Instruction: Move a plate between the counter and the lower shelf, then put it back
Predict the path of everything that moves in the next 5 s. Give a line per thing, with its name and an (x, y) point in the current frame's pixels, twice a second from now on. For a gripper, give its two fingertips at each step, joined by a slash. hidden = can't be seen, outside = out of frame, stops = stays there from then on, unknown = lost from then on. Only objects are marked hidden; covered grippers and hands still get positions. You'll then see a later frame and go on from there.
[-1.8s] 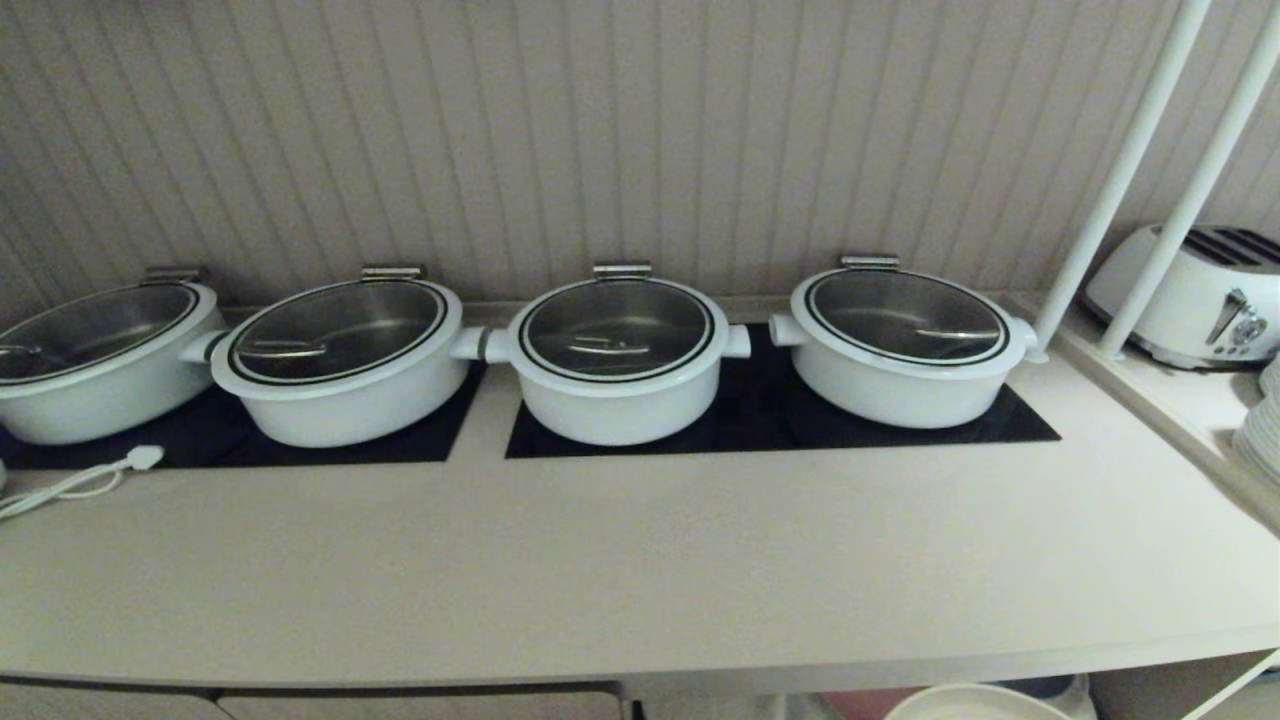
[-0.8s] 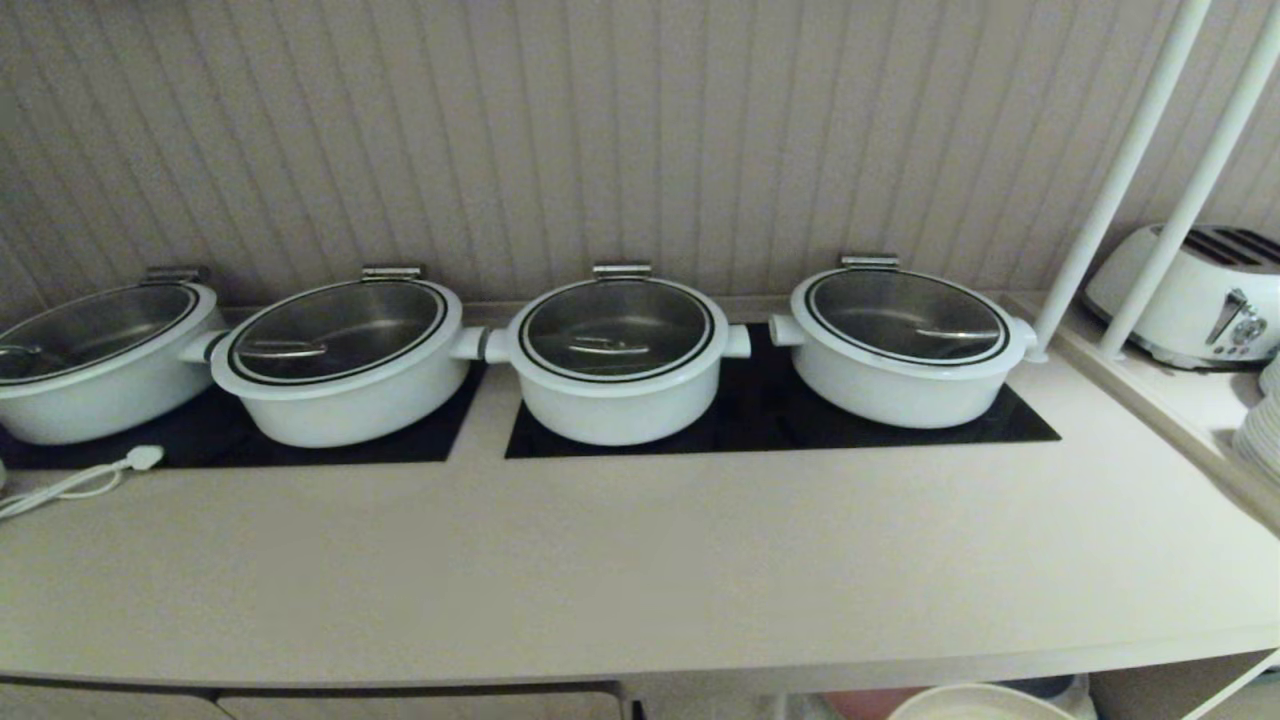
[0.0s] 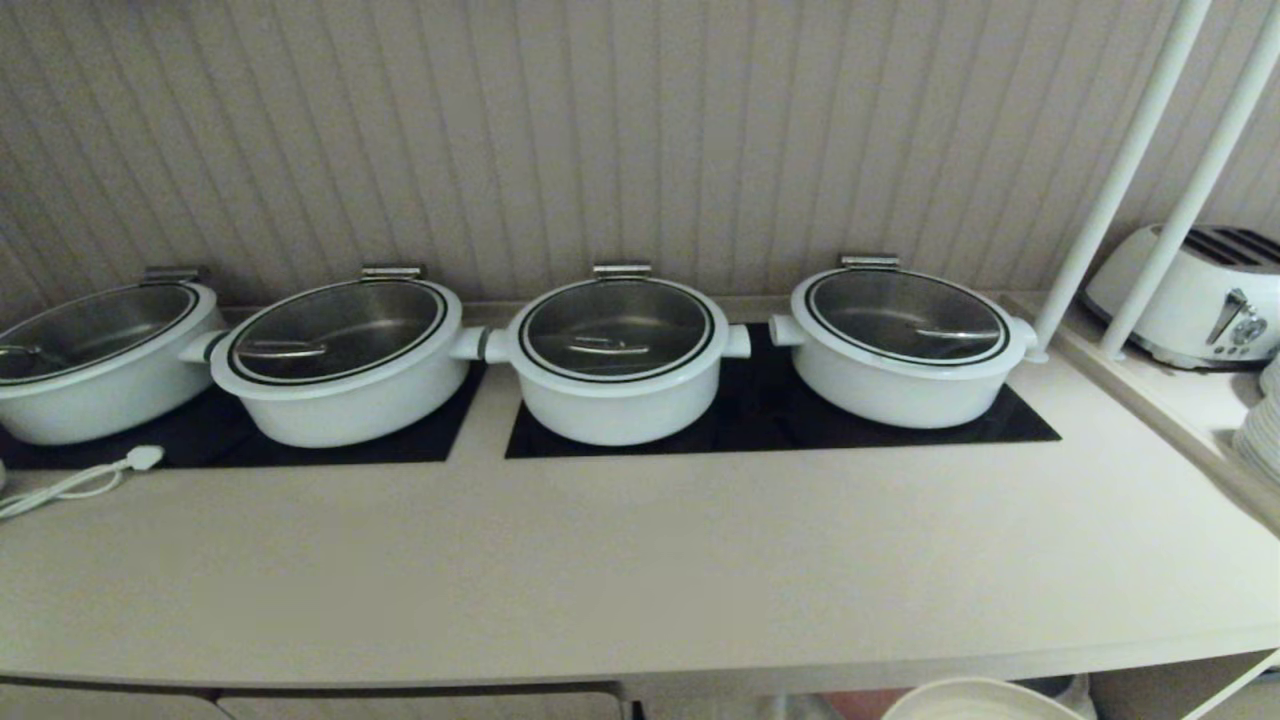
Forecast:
cream plate: (1014, 718) (1014, 718) (1013, 718) (1012, 718) (1012, 718) (1012, 718) (1012, 718) (1012, 718) (1008, 718) (992, 718) (971, 718)

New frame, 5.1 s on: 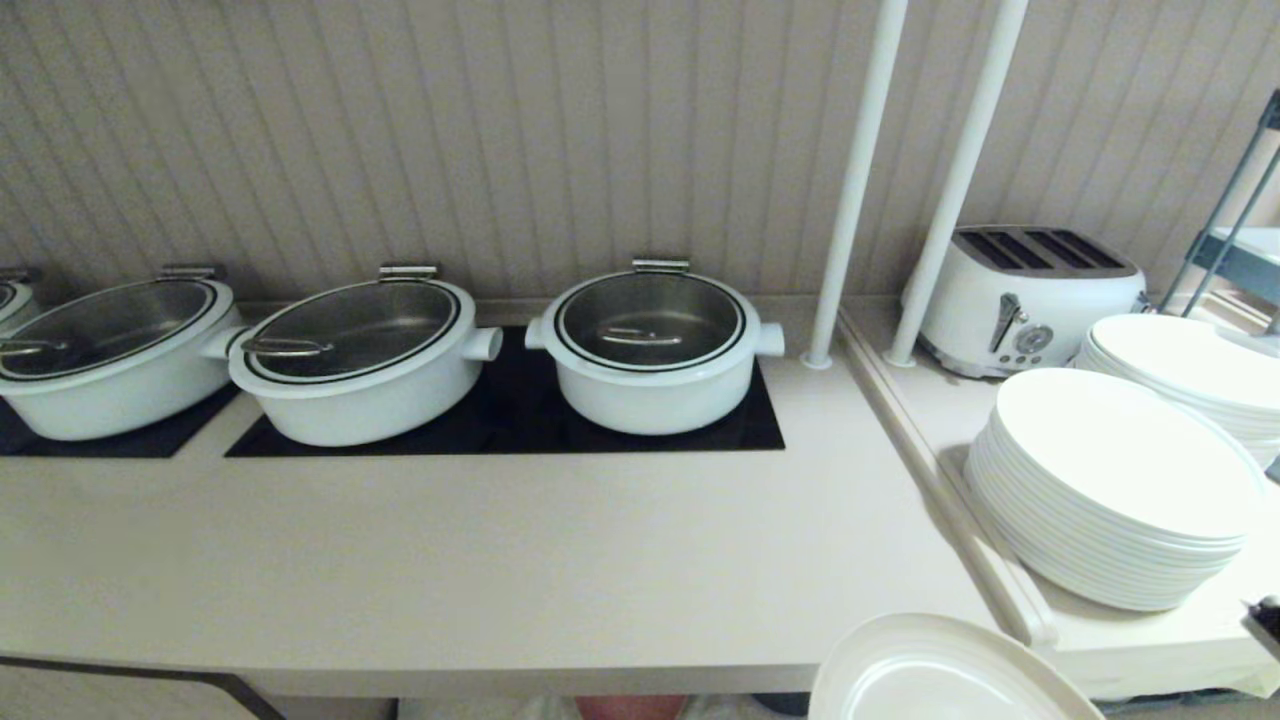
cream plate: (966, 718) (927, 673) (901, 642) (825, 559) (811, 542) (797, 525) (788, 523) stops
robot's right gripper: outside (1071, 701)/(1075, 702) (1027, 658)/(1031, 660) (931, 563)/(934, 564) (899, 533)/(902, 535) (889, 535)/(892, 536) (877, 537)/(880, 538) (875, 542)/(877, 543) (871, 543)/(874, 544) (861, 540)/(884, 550) (845, 532)/(906, 559)

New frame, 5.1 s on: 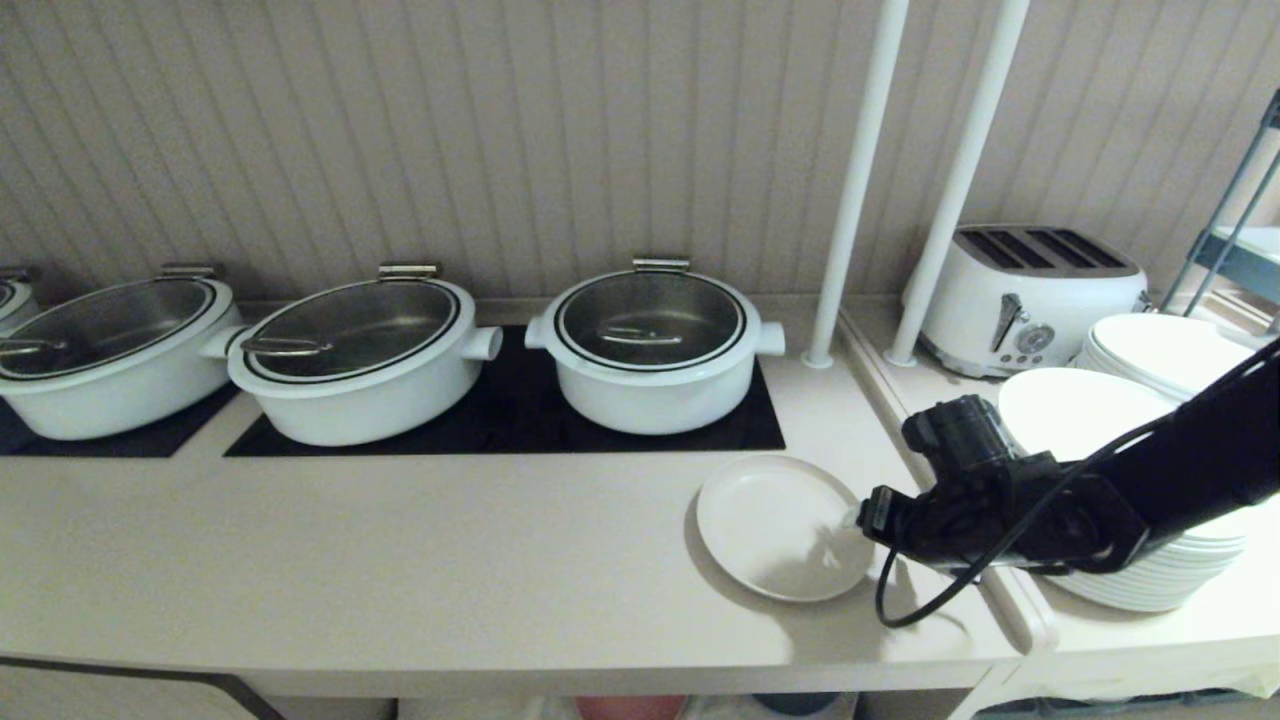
robot's right gripper: (846, 530)/(912, 560) (862, 538)/(944, 576) (890, 560)/(981, 597) (949, 596)/(983, 607) (999, 598)/(1003, 598) (1102, 603)/(1106, 603) (1208, 670)/(1213, 669) outside outside outside outside

